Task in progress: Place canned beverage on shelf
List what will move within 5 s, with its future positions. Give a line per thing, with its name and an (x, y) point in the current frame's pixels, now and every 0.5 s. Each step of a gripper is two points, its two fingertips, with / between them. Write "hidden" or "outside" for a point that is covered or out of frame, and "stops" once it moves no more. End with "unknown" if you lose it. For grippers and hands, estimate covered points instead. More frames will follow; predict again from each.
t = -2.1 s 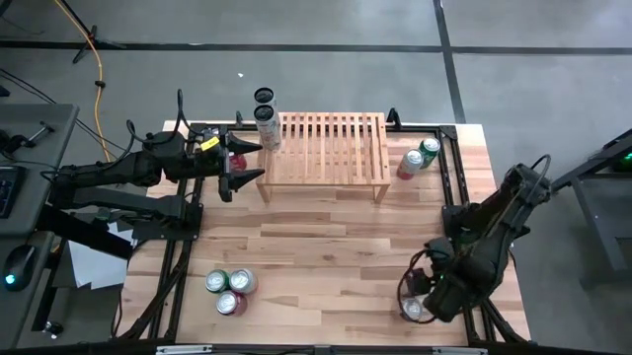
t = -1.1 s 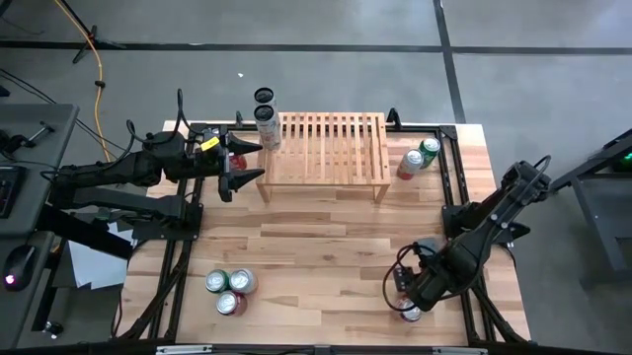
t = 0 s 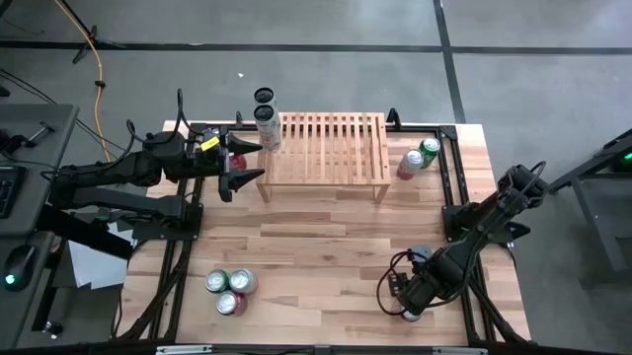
tall silver can with black lid: hidden hidden hidden hidden (325, 213) (320, 214) (310, 206) (303, 198) (297, 189) (291, 180) (297, 178)
robot's left gripper: (263, 148)/(265, 170) (263, 148)/(265, 170) (263, 148)/(265, 170) (282, 177)/(277, 196) (313, 203)/(307, 225) (323, 219)/(316, 241) (314, 212)/(310, 227) (291, 182)/(290, 198) (291, 173)/(289, 186) (303, 175)/(301, 188) (307, 176)/(306, 190)
robot's right gripper: (405, 288)/(427, 287) (407, 288)/(425, 287) (400, 259)/(416, 253) (351, 227)/(361, 215) (333, 219)/(339, 204) (325, 222)/(329, 206) (326, 223)/(330, 203) (355, 221)/(363, 199) (320, 216)/(324, 201) (304, 177)/(309, 159) (298, 177)/(301, 159)

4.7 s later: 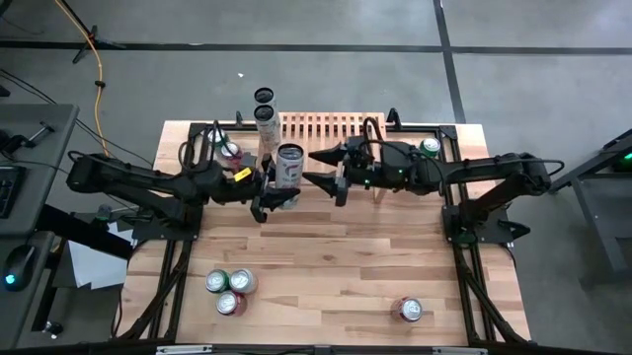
tall silver can with black lid: (288, 177) (303, 179) (306, 180) (314, 179) (321, 183) (300, 182) (280, 170) (271, 155) (266, 147) stops
robot's left gripper: (302, 175)/(301, 189) (316, 179)/(315, 193) (318, 178)/(317, 193) (316, 179)/(316, 199) (258, 134)/(263, 158) (220, 118)/(225, 140) (217, 115)/(226, 140) (211, 108)/(220, 132) stops
robot's right gripper: (304, 173)/(308, 156) (296, 178)/(299, 161) (297, 182)/(298, 165) (300, 181)/(301, 167) (317, 181)/(320, 166) (289, 191)/(292, 176) (251, 163)/(258, 149) (251, 149)/(258, 135) (253, 147)/(260, 134) (254, 148)/(263, 133) (255, 144)/(264, 128)

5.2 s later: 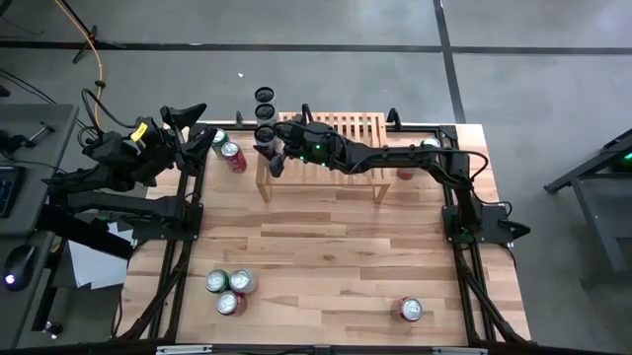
robot's left gripper: (208, 105)/(218, 128) (208, 105)/(218, 128) (208, 105)/(218, 128) (208, 105)/(218, 128) (208, 105)/(218, 128) (208, 105)/(218, 129) (208, 105)/(218, 128) (208, 105)/(219, 129) (208, 105)/(219, 129) (208, 105)/(219, 129) (226, 109)/(237, 132)
robot's right gripper: (255, 143)/(265, 128) (256, 144)/(266, 128) (257, 144)/(266, 128) (257, 144)/(267, 127) (257, 144)/(267, 127) (257, 144)/(267, 127) (257, 145)/(267, 129) (256, 146)/(270, 125) (256, 147)/(269, 125) (273, 148)/(285, 124) (310, 154)/(319, 127)

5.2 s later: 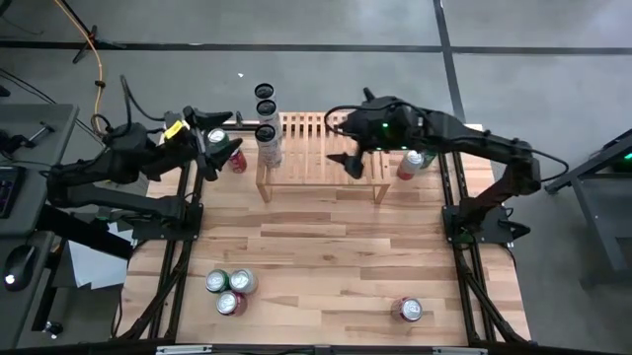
red soda can: (234, 158) (234, 158) (234, 158) (234, 158) (234, 158) (234, 158) (234, 158) (233, 159) (222, 168) (237, 175) (269, 176)
robot's left gripper: (234, 114)/(243, 139) (236, 115)/(247, 137) (226, 112)/(243, 127) (212, 140)/(235, 148) (219, 142)/(241, 149) (223, 145)/(244, 152) (225, 149)/(245, 157) (224, 152)/(239, 158) (205, 152)/(220, 159) (213, 173)/(217, 183) (274, 174)/(267, 196)
robot's right gripper: (329, 156)/(337, 129) (364, 163)/(374, 138) (364, 160)/(375, 135) (361, 152)/(374, 128) (361, 152)/(375, 128) (361, 150)/(376, 126) (361, 150)/(376, 126) (362, 148)/(377, 125) (356, 144)/(372, 121) (350, 161)/(358, 137) (343, 164)/(339, 141)

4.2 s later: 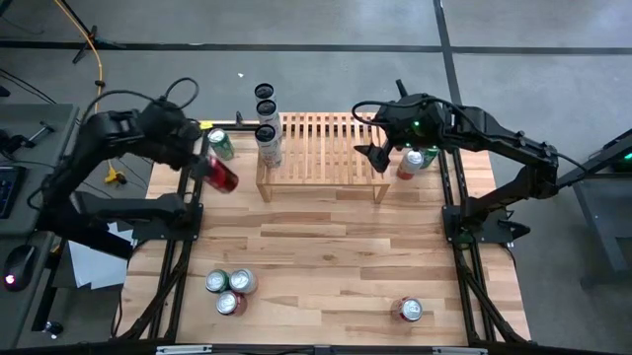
red soda can: (218, 175) (250, 175) (282, 176) (302, 180) (303, 188) (306, 186) (307, 178) (309, 170) (299, 163) (292, 146) (306, 144)
robot's left gripper: (203, 164)/(215, 171) (240, 173)/(236, 188) (289, 160)/(284, 184) (297, 164)/(290, 188) (303, 170)/(296, 194) (304, 170)/(296, 195) (280, 150)/(279, 183) (241, 124)/(246, 151) (236, 118)/(238, 142) (231, 111)/(230, 134) (230, 108)/(230, 130)
robot's right gripper: (355, 147)/(369, 124) (345, 164)/(348, 140) (335, 167)/(332, 144) (313, 189)/(310, 167) (305, 203)/(296, 183) (303, 201)/(298, 186) (333, 192)/(329, 176) (330, 200)/(328, 185) (291, 165)/(296, 150) (285, 149)/(291, 136) (300, 146)/(305, 134)

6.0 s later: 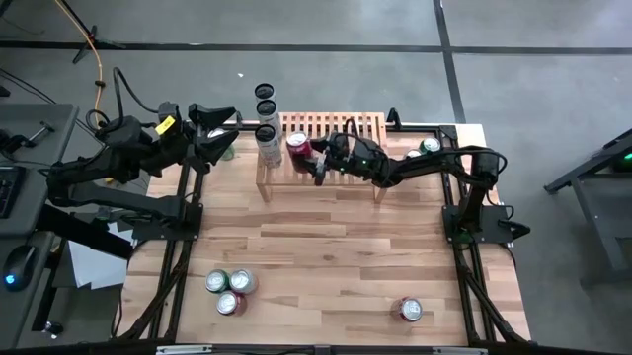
robot's right gripper: (294, 154)/(300, 141) (294, 155)/(300, 142) (294, 156)/(301, 143) (294, 162)/(303, 145) (301, 164)/(309, 144) (322, 156)/(330, 135) (324, 148)/(329, 128) (303, 152)/(313, 129) (296, 159)/(305, 137) (293, 158)/(303, 137) (293, 153)/(301, 136)

